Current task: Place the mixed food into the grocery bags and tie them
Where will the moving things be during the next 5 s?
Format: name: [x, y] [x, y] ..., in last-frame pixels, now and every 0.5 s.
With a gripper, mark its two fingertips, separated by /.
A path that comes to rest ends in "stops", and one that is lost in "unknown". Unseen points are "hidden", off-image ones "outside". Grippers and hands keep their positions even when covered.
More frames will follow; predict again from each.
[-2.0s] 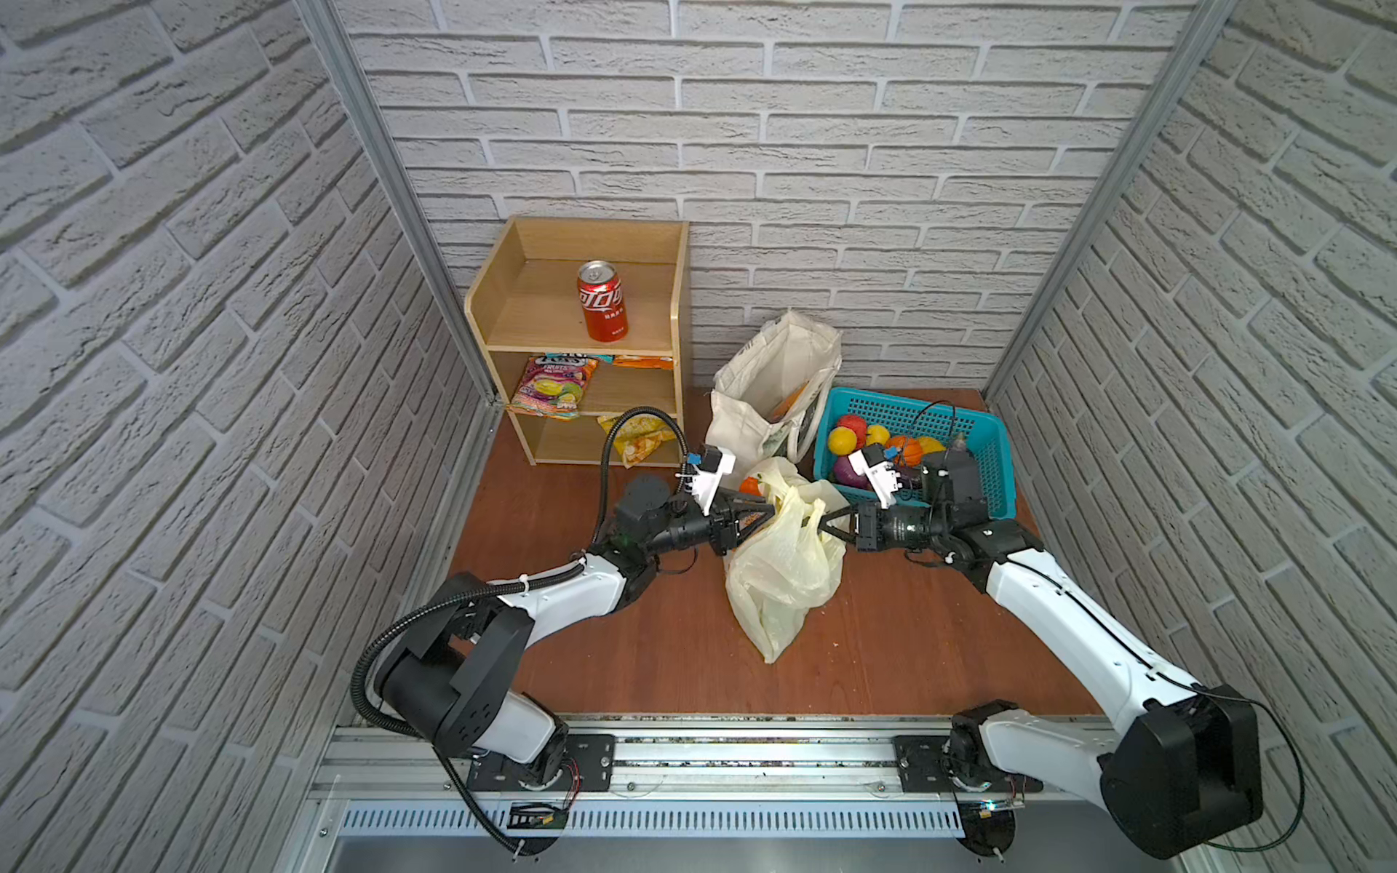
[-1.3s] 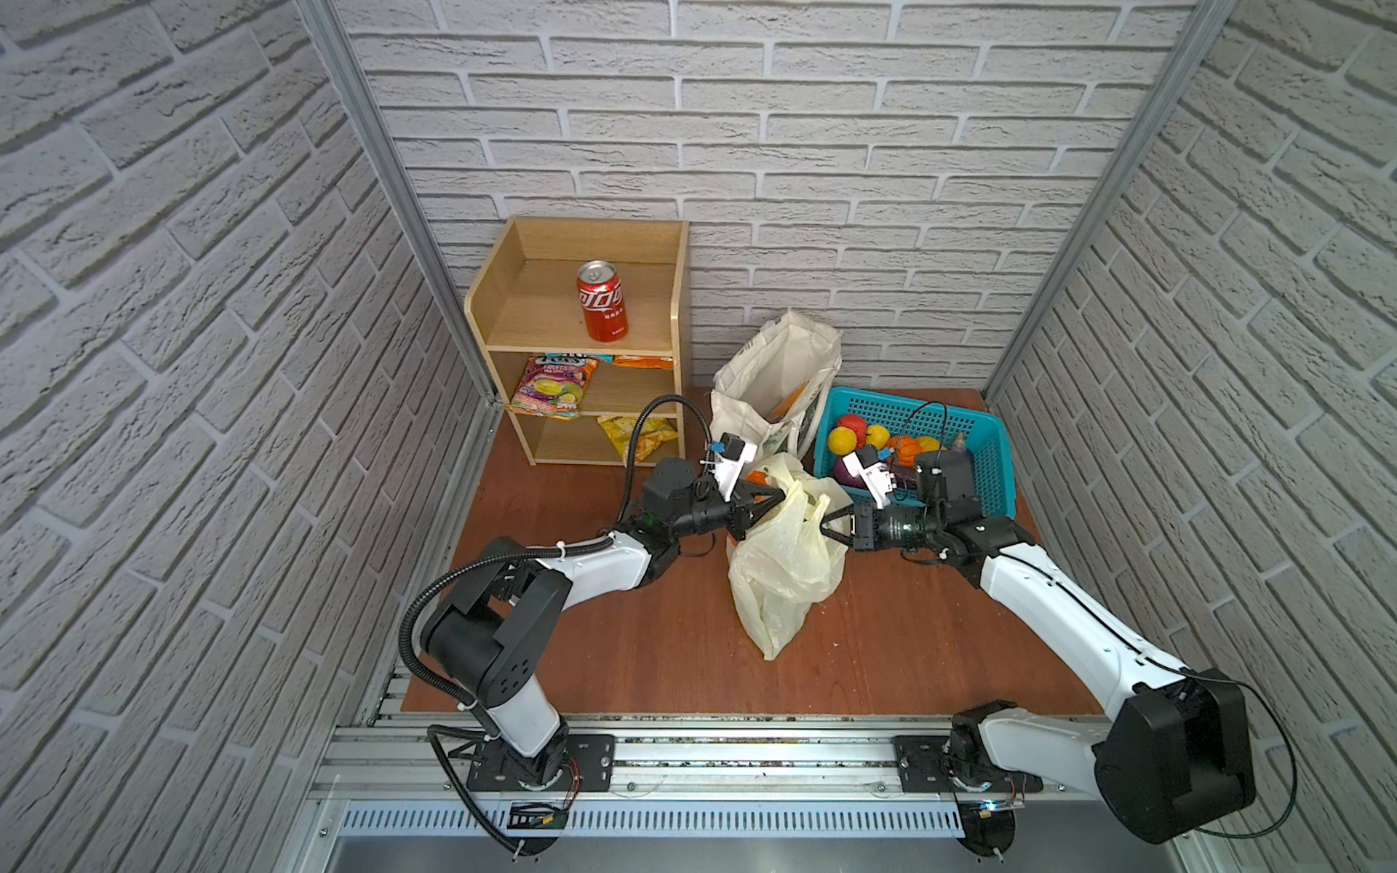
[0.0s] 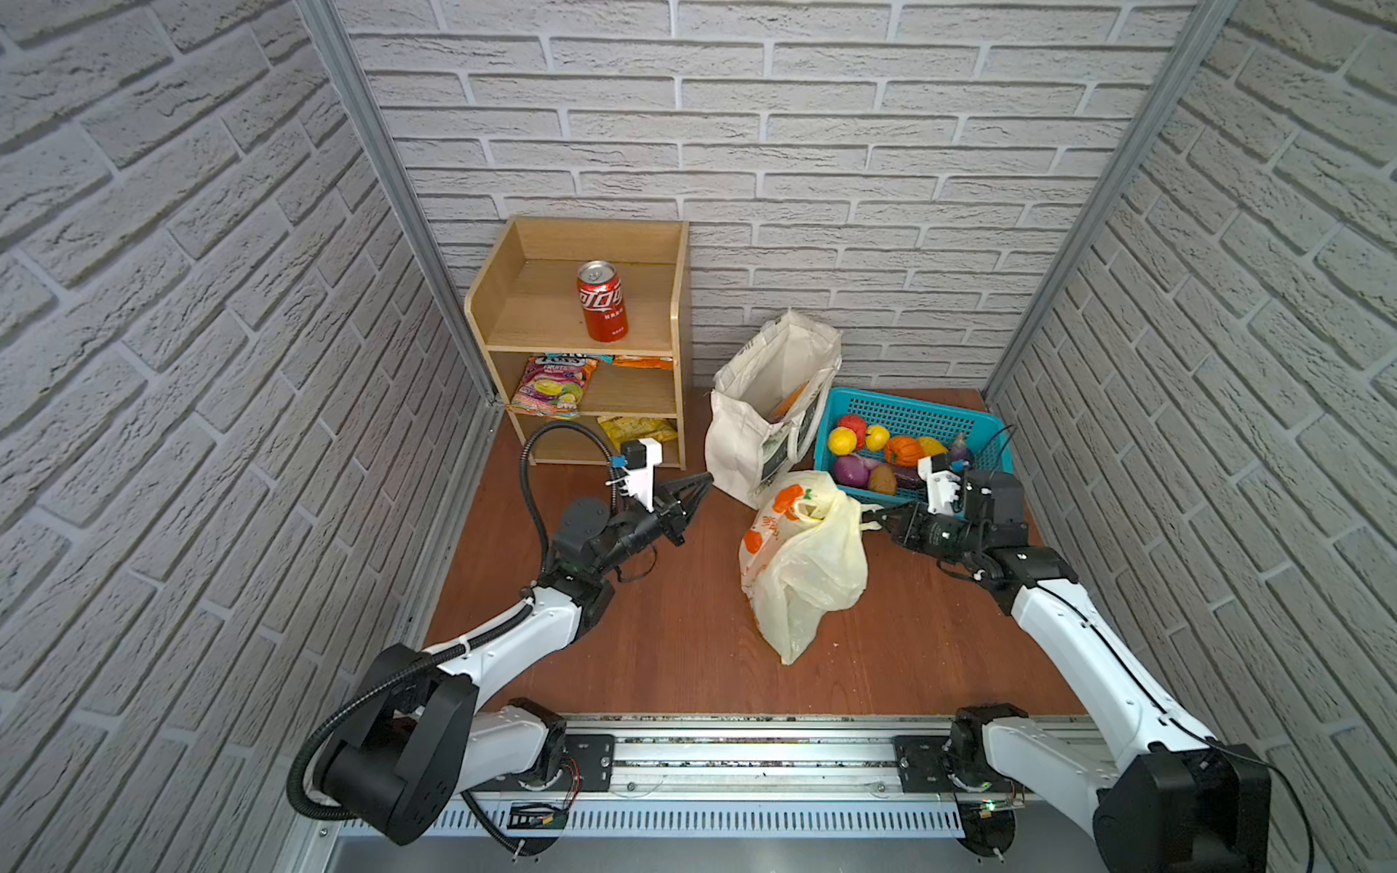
pale yellow plastic bag: [803, 561] [814, 561] [813, 562] [812, 563] [811, 563] [811, 562] [814, 559] [805, 562] [785, 563] [763, 563] [740, 563]
robot's left gripper: [711, 478]/[711, 478] [740, 484]/[754, 493] [775, 507]/[789, 517] [791, 516]/[805, 524] [787, 526]/[804, 535] [797, 519]/[814, 526] [800, 501]/[809, 504] [787, 515]/[787, 515] [745, 509]/[745, 510] [723, 496]/[723, 496] [724, 500]/[725, 500]
robot's right gripper: [875, 515]/[876, 516] [871, 522]/[872, 523] [862, 526]/[863, 526] [862, 526]/[863, 526] [863, 526]/[863, 526] [862, 526]/[863, 526] [862, 527]/[863, 527] [866, 520]/[867, 521] [883, 524]/[883, 524] [875, 513]/[883, 519] [790, 536]/[802, 534]

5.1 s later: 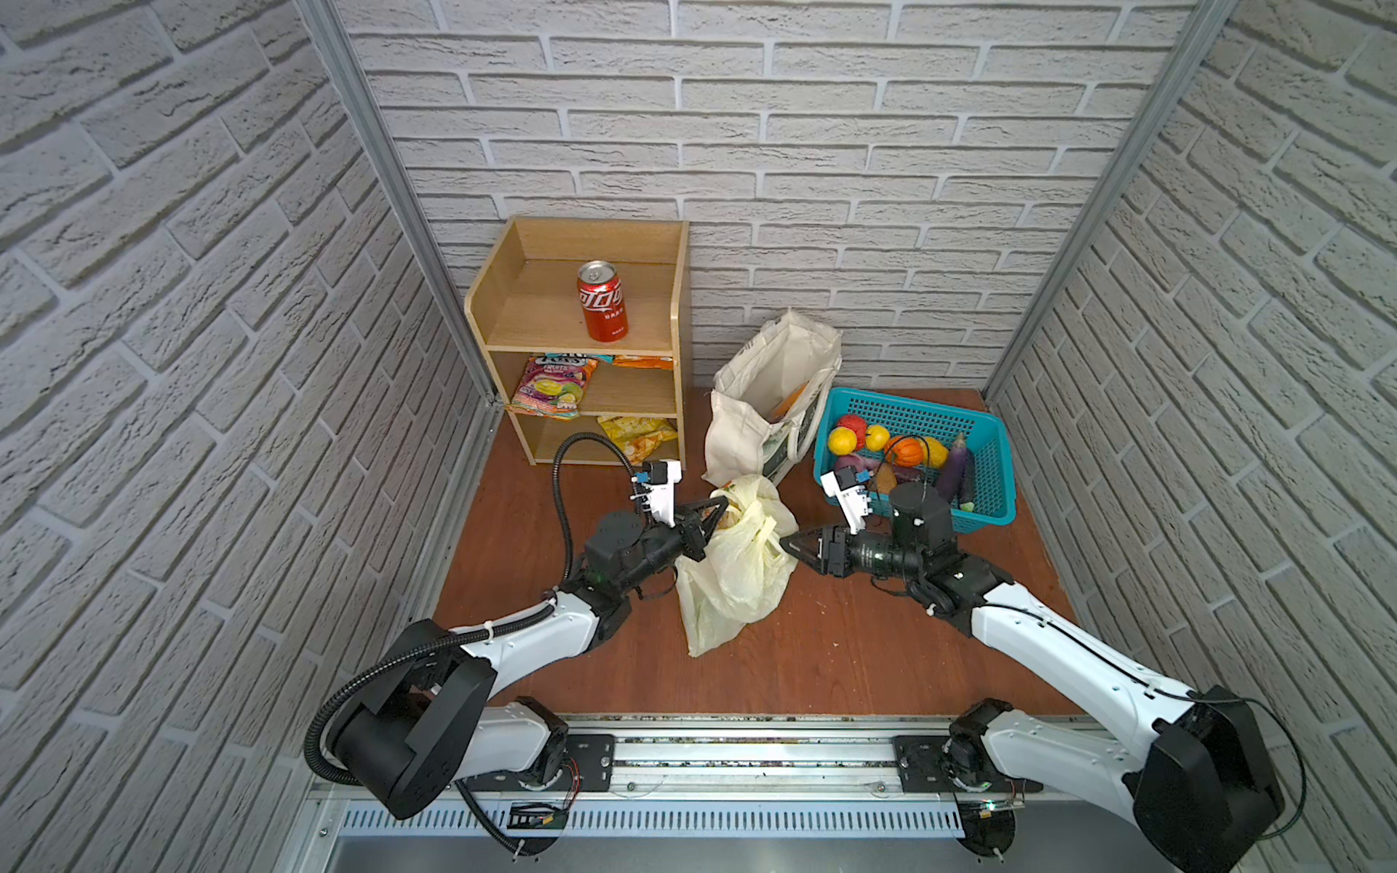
robot's left gripper: [725, 501]/[725, 501] [724, 502]/[724, 502] [720, 500]/[720, 501] [721, 499]/[721, 499] [716, 489]/[716, 489] [715, 499]/[716, 499] [725, 472]/[726, 472] [726, 469]/[726, 469] [727, 471]/[727, 471] [727, 471]/[728, 471] [708, 464]/[720, 467]
robot's right gripper: [780, 543]/[790, 541] [762, 518]/[769, 516] [780, 538]/[796, 532] [762, 553]/[778, 546] [776, 530]/[777, 530] [794, 523]/[794, 523] [749, 527]/[750, 527] [762, 526]/[778, 517] [745, 489]/[767, 483] [734, 501]/[751, 498] [748, 502]/[749, 502]

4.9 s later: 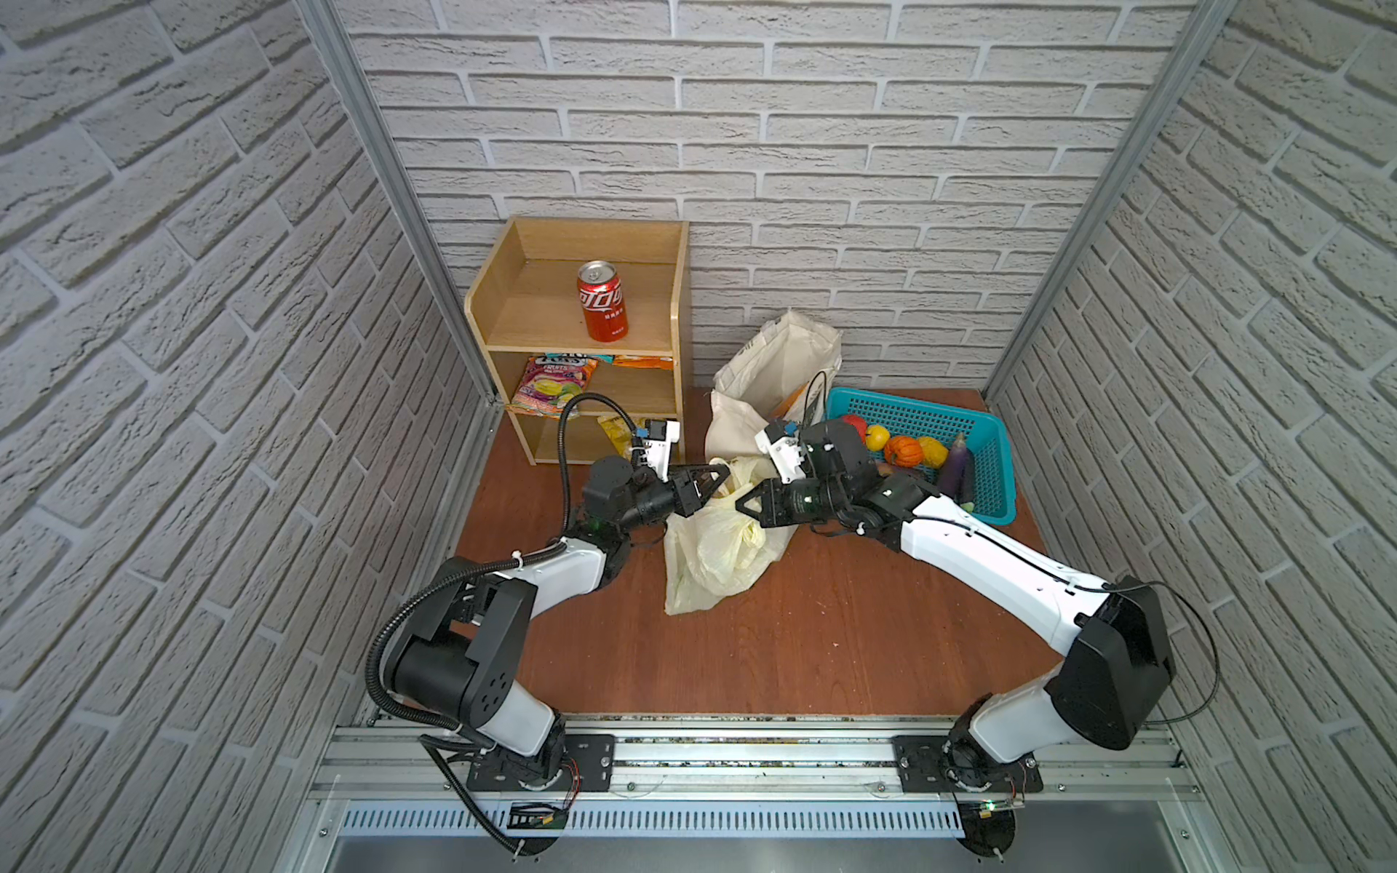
pale yellow plastic bag: [727, 543] [737, 535] [753, 539] [783, 543] [780, 535] [775, 530] [779, 531] [788, 535] [798, 539] [791, 537] [777, 538]
robot's left gripper: [719, 469]/[727, 470] [701, 467]/[718, 473] [750, 516]/[754, 519] [790, 549]/[792, 550] [758, 541]/[762, 544] [712, 478]/[732, 494] [758, 479]/[774, 498] [798, 505]/[798, 505] [808, 501]/[809, 502] [775, 537]/[788, 550] [739, 516]/[752, 527]
robot's right gripper: [739, 504]/[740, 504] [747, 496]/[748, 496] [755, 493]/[756, 493] [760, 494]/[761, 494] [781, 468]/[781, 468] [784, 464]/[783, 464] [783, 468]/[783, 468] [781, 474]/[780, 474] stops

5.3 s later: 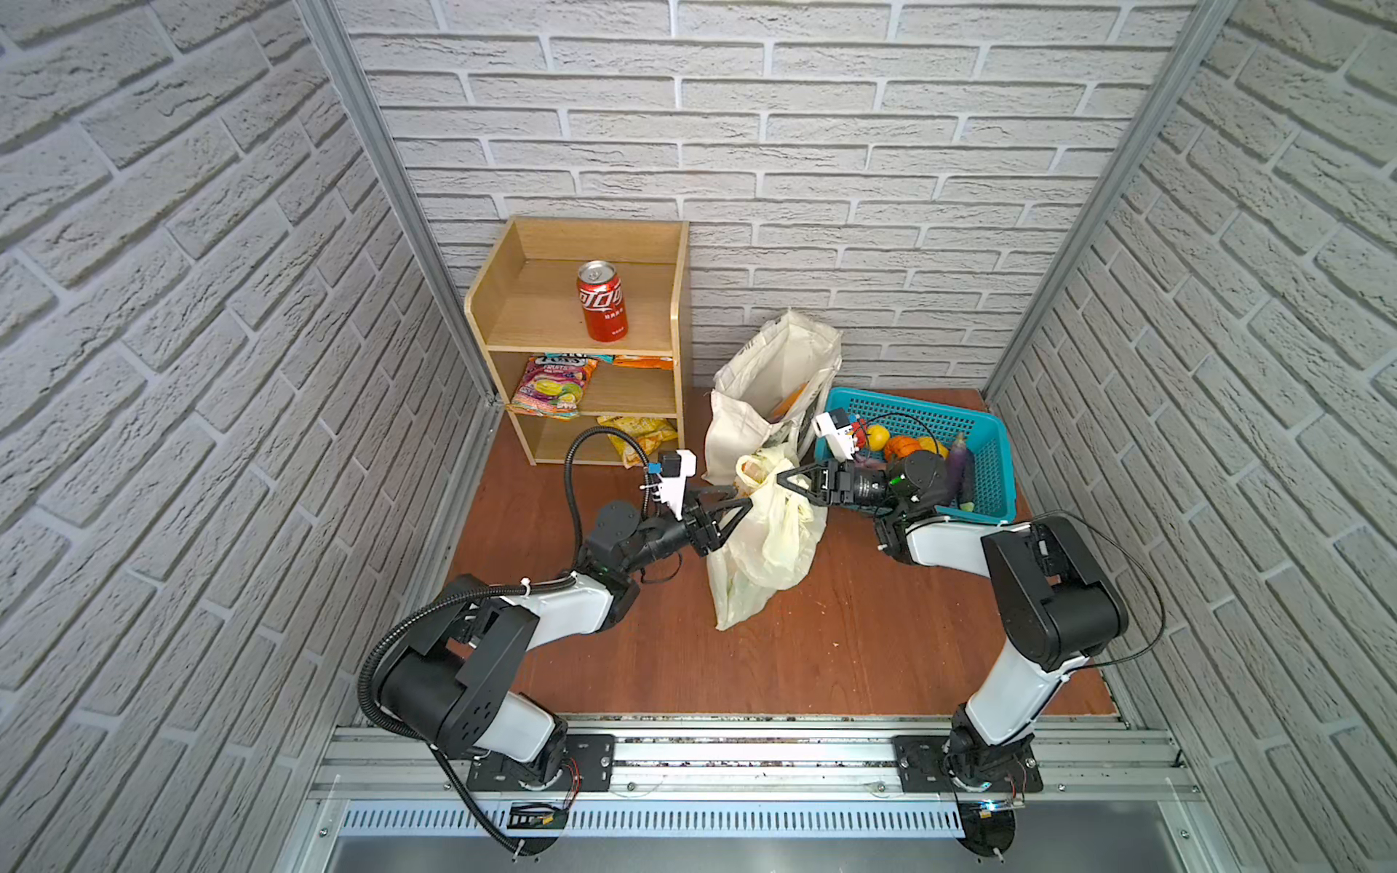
pale yellow plastic bag: [768, 539] [776, 553] [784, 558] [792, 563] [792, 565] [792, 564] [790, 559] [784, 550] [781, 550] [779, 557] [778, 565]
robot's left gripper: [737, 489]/[750, 503] [774, 519]/[785, 532] [774, 518]/[787, 534] [771, 521]/[785, 539] [795, 541]/[811, 572] [799, 544]/[820, 582] [795, 546]/[795, 546] [777, 516]/[777, 516] [778, 517]/[779, 517] [774, 537]/[774, 537] [776, 544]/[776, 544]
robot's right gripper: [778, 478]/[775, 479] [780, 477]/[775, 481] [800, 484]/[808, 481] [808, 532]/[824, 528] [801, 536]/[817, 533] [794, 516]/[810, 517] [795, 511]/[811, 514] [800, 511]/[817, 513] [810, 504]/[828, 505] [795, 491]/[814, 490] [767, 518]/[787, 513]

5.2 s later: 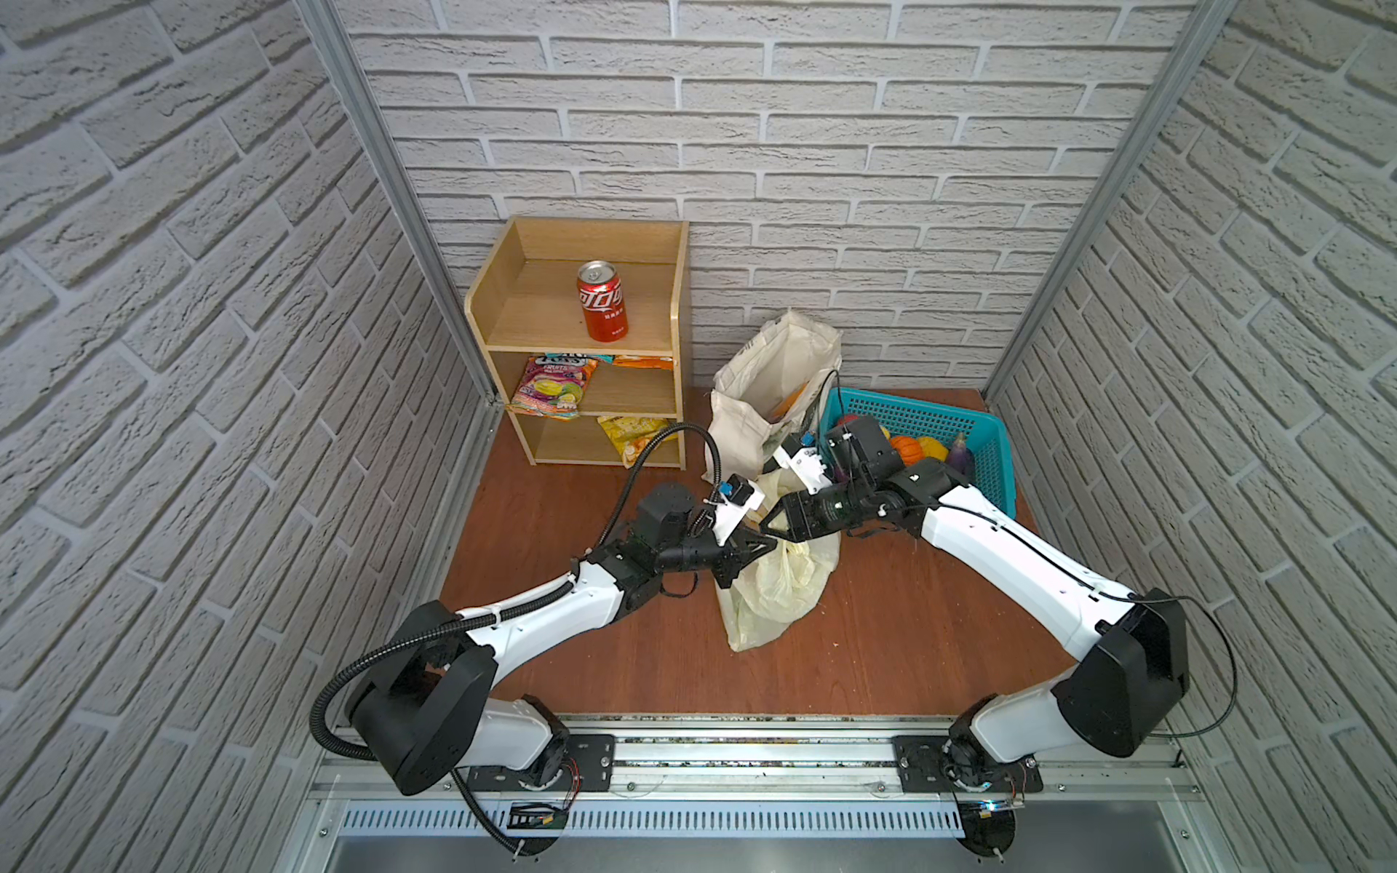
pale yellow plastic bag: [777, 567] [779, 561] [783, 558] [803, 555] [816, 550] [808, 539] [809, 540] [808, 544] [811, 545] [806, 548] [798, 551]
robot's left gripper: [775, 545]/[776, 546] [737, 529]/[758, 555] [767, 545]/[782, 565] [831, 558]/[831, 558] [805, 560]/[819, 583] [736, 520]/[759, 548] [727, 505]/[754, 531] [768, 469]/[781, 488] [774, 478]/[790, 498] [786, 473]/[794, 482] [776, 473]/[776, 473]
robot's right gripper: [761, 529]/[779, 525] [771, 526]/[772, 526] [775, 513]/[775, 513] [771, 497]/[771, 497] [777, 467]/[776, 467] [791, 454]/[791, 454] [789, 461]/[789, 461] [787, 467]/[787, 467] [787, 469]/[787, 469] [787, 473]/[787, 473] [818, 463]/[805, 461]

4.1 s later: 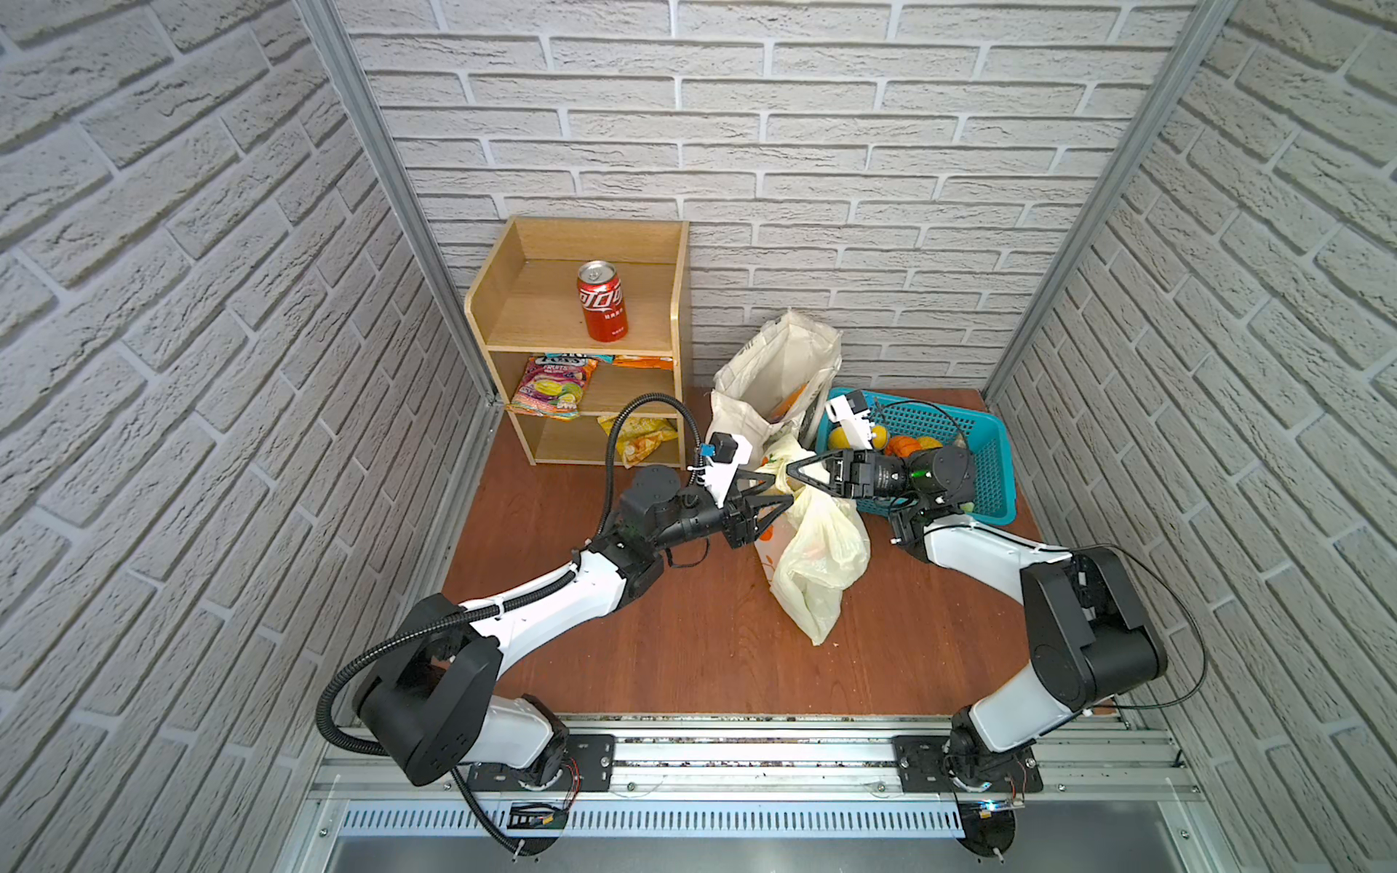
pale yellow plastic bag: [812, 546] [804, 549] [796, 551] [788, 554] [786, 556] [786, 557] [788, 557] [788, 558] [788, 560] [792, 559] [800, 555]
robot's left gripper: [775, 479]/[790, 498] [790, 476]/[790, 477] [771, 474]/[771, 475] [765, 482]/[766, 482] [763, 484]/[764, 484] [766, 487]/[767, 488] [767, 488]/[767, 489] [769, 492]/[769, 492] [773, 495]/[773, 495] [774, 497]/[775, 497] [753, 486]/[754, 486]
robot's right gripper: [787, 470]/[787, 470] [789, 473]/[785, 473] [819, 463]/[812, 462] [832, 500]/[844, 500] [815, 519]/[831, 518] [807, 533]/[821, 525] [833, 509]/[849, 508] [815, 525]/[829, 522] [799, 527]/[812, 524] [807, 511]/[808, 510] [847, 509]/[848, 509]

